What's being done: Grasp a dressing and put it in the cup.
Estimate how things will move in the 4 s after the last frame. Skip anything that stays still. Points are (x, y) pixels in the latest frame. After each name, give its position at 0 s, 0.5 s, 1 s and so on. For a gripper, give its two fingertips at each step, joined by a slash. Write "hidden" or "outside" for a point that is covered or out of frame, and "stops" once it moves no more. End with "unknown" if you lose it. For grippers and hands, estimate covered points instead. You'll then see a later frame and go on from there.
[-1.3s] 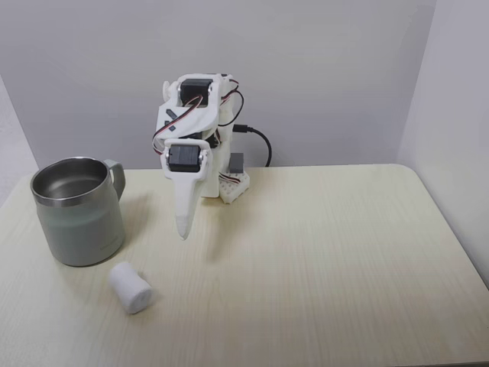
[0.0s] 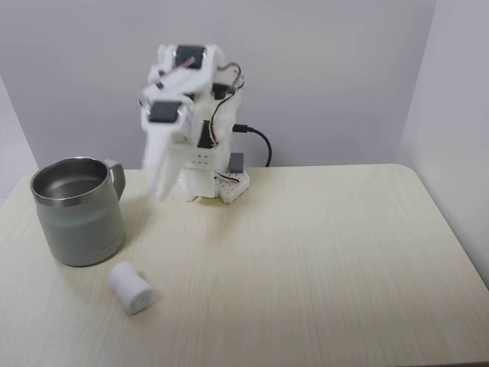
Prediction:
white gauze roll: (131, 287) (131, 287) (131, 287) (136, 282) (122, 238) (90, 174) (47, 133) (65, 157) hidden
white robot gripper: (152, 193)/(161, 199) (134, 242)/(154, 230) (116, 290)/(147, 262) (119, 296)/(144, 272) (104, 249)/(128, 229) (70, 185)/(98, 165) (33, 144)/(60, 128) (47, 166)/(74, 150) (31, 161)/(73, 156)

